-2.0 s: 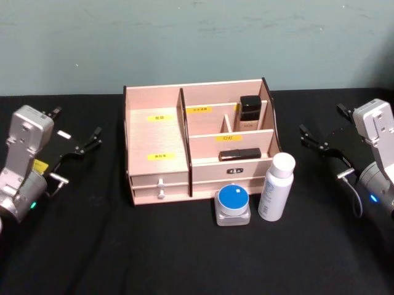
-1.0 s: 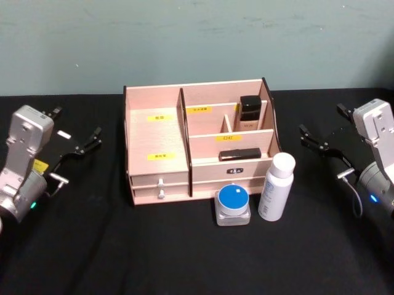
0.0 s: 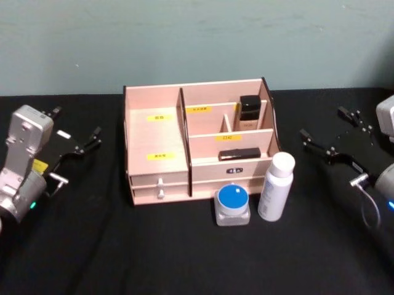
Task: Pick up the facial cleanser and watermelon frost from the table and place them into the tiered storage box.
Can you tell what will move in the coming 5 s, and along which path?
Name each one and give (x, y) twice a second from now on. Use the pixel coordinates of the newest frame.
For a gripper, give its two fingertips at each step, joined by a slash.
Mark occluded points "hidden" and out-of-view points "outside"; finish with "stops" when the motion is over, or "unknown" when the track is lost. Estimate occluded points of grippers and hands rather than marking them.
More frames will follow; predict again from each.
robot's right gripper: (305, 134)/(341, 112) (311, 138)/(349, 109) (298, 174)/(332, 143) (288, 194)/(319, 166) (277, 197)/(306, 170) (270, 190)/(299, 165) (263, 188)/(292, 162) (260, 187)/(288, 162) (262, 185)/(286, 163) (265, 181)/(282, 167) (265, 181)/(282, 166)

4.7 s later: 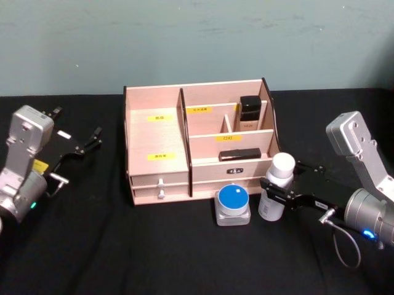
white cleanser bottle: (276, 187) (277, 181) (270, 164) (247, 135) (227, 114) (220, 104) (217, 98) (214, 97) (214, 98) (214, 100) (214, 106)
robot's right gripper: (265, 181)/(282, 167) (266, 178)/(283, 162) (262, 158)/(279, 141) (234, 129)/(252, 111) (214, 106)/(232, 89) (208, 93)/(227, 78) (205, 91)/(223, 76) (202, 91)/(220, 77) (202, 95)/(220, 81) (204, 94)/(222, 80) (203, 99)/(221, 85)

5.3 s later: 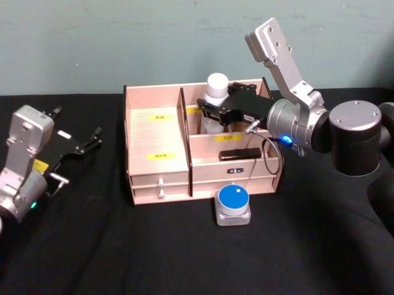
robot's right gripper: (203, 103)/(220, 90) (202, 104)/(219, 91) (199, 107)/(223, 88) (200, 97)/(230, 73) (221, 123)/(253, 96) (243, 195)/(275, 167) (246, 236)/(277, 208) (229, 229)/(259, 202) (223, 216)/(254, 192) (218, 212)/(249, 188) (215, 212)/(247, 189)

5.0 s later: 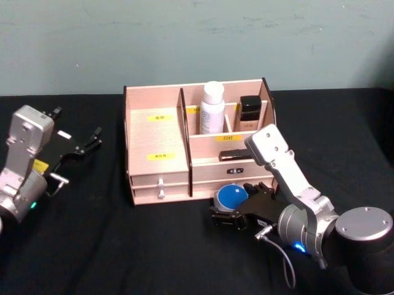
clear jar with blue lid: (231, 205) (231, 205) (231, 205) (230, 206) (221, 201) (207, 193) (193, 184) (178, 160) (169, 146) (166, 140) (164, 136)
robot's right gripper: (215, 212)/(247, 189) (218, 210)/(250, 188) (217, 211)/(249, 188) (219, 209)/(245, 190) (220, 207)/(243, 191) (214, 205)/(236, 186) (186, 190)/(207, 165) (171, 165)/(190, 140) (162, 149)/(182, 126) (158, 143)/(178, 121) (155, 138)/(176, 117)

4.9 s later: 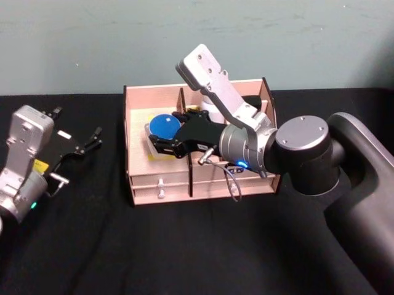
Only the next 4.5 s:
robot's right gripper: (156, 138)/(176, 118) (155, 137)/(175, 117) (153, 140)/(178, 115) (156, 124)/(186, 96) (197, 89)/(234, 61) (251, 76)/(290, 52) (286, 72)/(326, 54) (297, 78)/(336, 62) (296, 88)/(335, 74) (296, 88)/(335, 73)

